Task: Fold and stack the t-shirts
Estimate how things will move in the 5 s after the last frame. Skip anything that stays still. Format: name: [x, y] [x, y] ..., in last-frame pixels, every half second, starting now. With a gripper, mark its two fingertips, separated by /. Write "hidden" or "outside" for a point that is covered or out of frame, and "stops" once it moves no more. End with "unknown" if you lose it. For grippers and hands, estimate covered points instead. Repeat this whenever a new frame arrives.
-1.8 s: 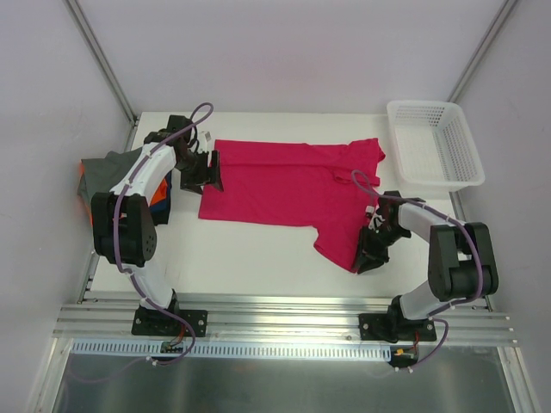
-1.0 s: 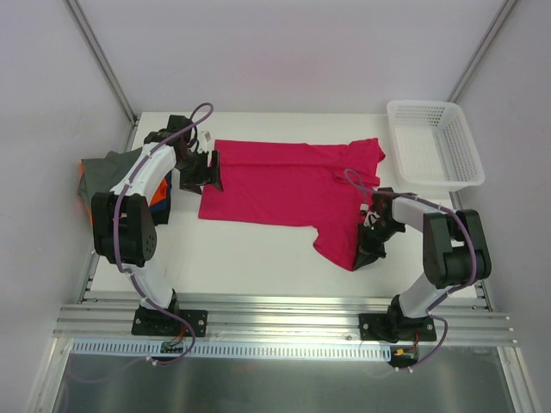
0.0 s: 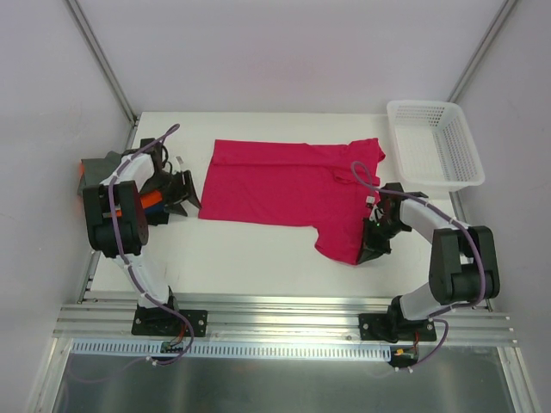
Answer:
magenta t-shirt: [301, 188] [301, 188] [301, 188] [301, 187] [301, 187] [300, 185] [298, 180] [296, 174] stops
robot's left gripper: [188, 214]/[202, 208] [196, 216]/[205, 211] [198, 215]/[203, 212] [201, 214]/[203, 213] [202, 216]/[202, 215] [202, 206]/[203, 206] [200, 190]/[201, 190] [202, 178]/[203, 178] [205, 168]/[206, 168] [212, 158]/[212, 158] [211, 156]/[211, 156]
robot's right gripper: [357, 262]/[357, 262] [360, 260]/[360, 260] [360, 257]/[360, 257] [361, 256]/[361, 256] [364, 254]/[364, 254] [367, 236]/[367, 236] [374, 220]/[374, 220] [376, 191]/[376, 191] [376, 176]/[376, 176] [372, 169]/[372, 169] [369, 161]/[369, 161]

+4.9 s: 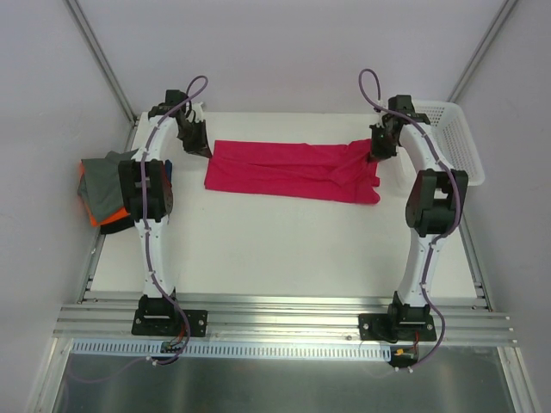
robot's left gripper: [211, 156]/[211, 156] [207, 156]/[208, 156] [213, 145]/[214, 145] [210, 148]/[211, 148] [197, 151]/[220, 150] [220, 149]/[237, 148] [227, 170]/[243, 167] [228, 172]/[244, 169] [227, 174]/[243, 171] [224, 177]/[242, 173] [223, 178]/[241, 174]
robot's right gripper: [370, 161]/[370, 161] [367, 161]/[367, 161] [368, 156]/[368, 156] [369, 157]/[369, 157] [365, 149]/[379, 150] [334, 154]/[347, 157] [326, 166]/[338, 170] [325, 176]/[337, 180] [326, 156]/[339, 159] [331, 148]/[344, 151] [358, 153]/[368, 152]

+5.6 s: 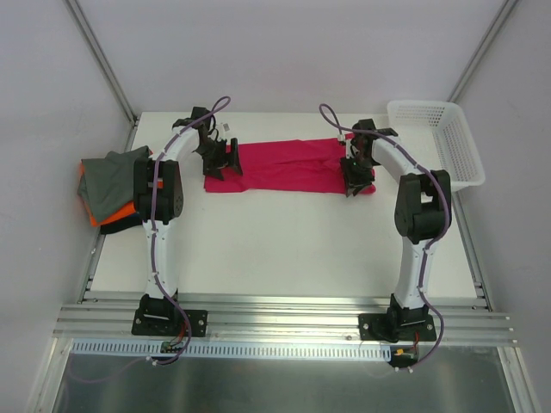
robot's right gripper: [347, 195]/[353, 194] [350, 190]/[356, 189] [357, 192]/[360, 191] [364, 190]/[364, 190] [367, 189]/[367, 189] [379, 188]/[379, 188] [391, 187]/[391, 187] [396, 189]/[396, 189] [388, 169]/[401, 167] [344, 165]/[354, 165] [337, 177]/[344, 177]

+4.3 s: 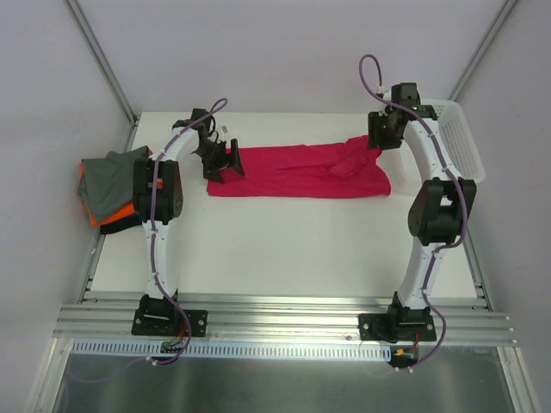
robot's right gripper: [368, 150]/[379, 149] [336, 177]/[344, 177] [339, 176]/[340, 176] [338, 154]/[338, 154] [339, 162]/[349, 161] [345, 167]/[355, 167] [347, 180]/[356, 179] [344, 169]/[353, 169] [337, 157]/[347, 157] [339, 147]/[350, 148] [337, 168]/[348, 169]

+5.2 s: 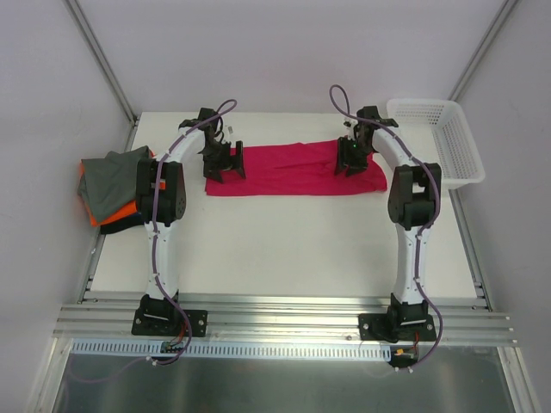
magenta t-shirt: [299, 169] [299, 169] [299, 169] [299, 169] [299, 169] [299, 169] [299, 169] [298, 170] [295, 179] [283, 192] [280, 193]
robot's left gripper: [222, 181]/[244, 177] [222, 181]/[244, 177] [222, 181]/[244, 177] [223, 182]/[245, 178] [223, 182]/[245, 178] [223, 182]/[245, 178] [220, 147]/[244, 146] [223, 166]/[245, 165] [217, 192]/[240, 189] [210, 222]/[234, 220] [211, 190]/[237, 193]
robot's right gripper: [336, 174]/[346, 176] [338, 171]/[339, 171] [334, 157]/[334, 157] [322, 157]/[322, 157] [308, 152]/[322, 152] [325, 151]/[341, 152] [336, 156]/[353, 158] [338, 160]/[354, 164] [335, 159]/[350, 165] [313, 158]/[327, 166] [315, 152]/[329, 161]

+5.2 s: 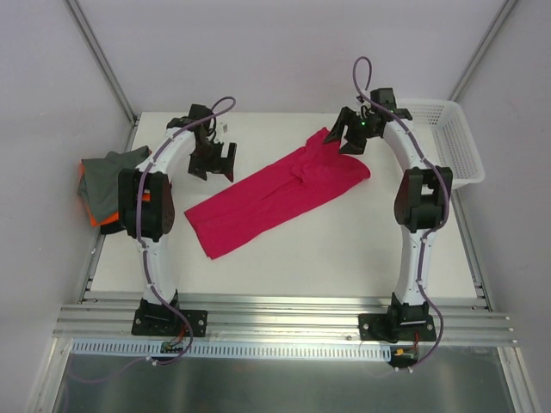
magenta t-shirt: [279, 194] [279, 194] [278, 193] [281, 192] [287, 191] [287, 191] [284, 192] [284, 193] [286, 196] [290, 204] [291, 205]
robot's left gripper: [208, 179]/[233, 181] [206, 190]/[231, 190] [206, 205]/[231, 204] [212, 227]/[236, 226] [234, 245]/[258, 251] [253, 241]/[275, 253] [241, 223]/[263, 239] [246, 232]/[267, 243] [256, 244]/[277, 251] [271, 259]/[293, 264] [269, 242]/[292, 254]
robot's right gripper: [323, 144]/[338, 152] [321, 159]/[335, 168] [318, 168]/[332, 178] [319, 150]/[332, 160] [315, 140]/[325, 150] [302, 139]/[313, 149] [303, 139]/[314, 149] [303, 140]/[314, 150] [304, 139]/[315, 149] [302, 140]/[313, 150] [299, 140]/[313, 148]

